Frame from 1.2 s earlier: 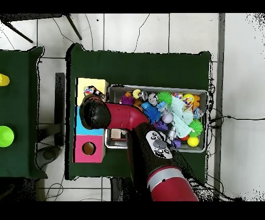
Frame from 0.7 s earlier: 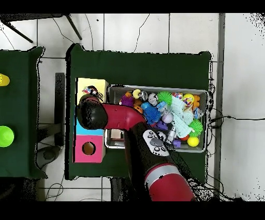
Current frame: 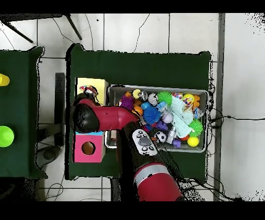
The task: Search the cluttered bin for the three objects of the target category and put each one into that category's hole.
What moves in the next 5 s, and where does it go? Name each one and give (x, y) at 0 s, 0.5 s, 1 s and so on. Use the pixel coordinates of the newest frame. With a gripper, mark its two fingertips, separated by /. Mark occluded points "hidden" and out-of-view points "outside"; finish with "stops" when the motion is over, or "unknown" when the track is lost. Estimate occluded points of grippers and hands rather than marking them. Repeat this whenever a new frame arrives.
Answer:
multicoloured patterned ball: (86, 90) (86, 89) (91, 92) stops
robot gripper: (84, 93)/(91, 87) (85, 92)/(91, 86) (88, 94)/(94, 88) (91, 94)/(97, 89) (91, 94)/(97, 88) (91, 94)/(97, 89) (93, 94)/(99, 89) (100, 94)/(106, 88) (121, 94)/(127, 88) (144, 97)/(149, 90) (153, 93)/(156, 86)

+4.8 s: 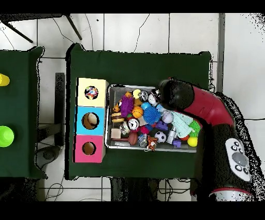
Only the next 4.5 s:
robot gripper: (152, 98)/(156, 90) (156, 86)/(157, 79) (174, 89)/(174, 82) (190, 91)/(189, 83) (196, 90)/(195, 82) (193, 91)/(192, 84) (191, 94)/(190, 86) (186, 96)/(186, 88) (182, 98)/(183, 90) (176, 98)/(177, 90)

